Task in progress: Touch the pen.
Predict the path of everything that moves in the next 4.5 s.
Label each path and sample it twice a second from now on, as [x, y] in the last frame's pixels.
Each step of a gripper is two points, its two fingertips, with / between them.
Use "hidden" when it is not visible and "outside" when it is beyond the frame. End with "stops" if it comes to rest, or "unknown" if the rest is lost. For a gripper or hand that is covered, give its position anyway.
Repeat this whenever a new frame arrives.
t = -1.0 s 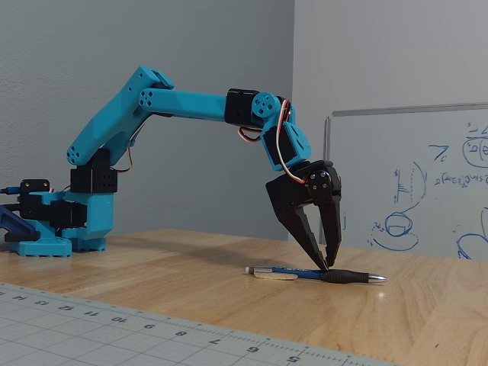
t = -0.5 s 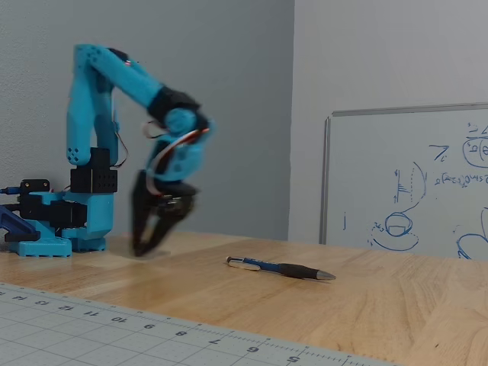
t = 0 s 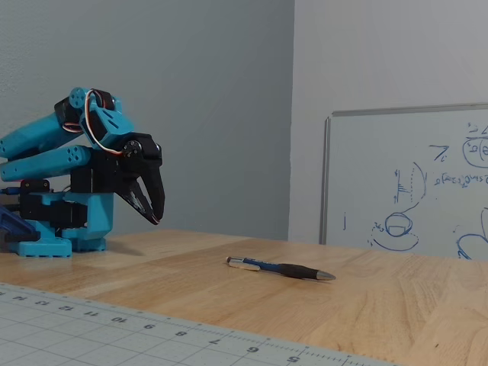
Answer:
black robot gripper: [156, 224]/[159, 220] [156, 224]/[159, 220] [167, 217]/[171, 212] [204, 212]/[208, 207] [258, 210]/[262, 205] [267, 252]/[271, 249] [267, 263]/[271, 261] stops

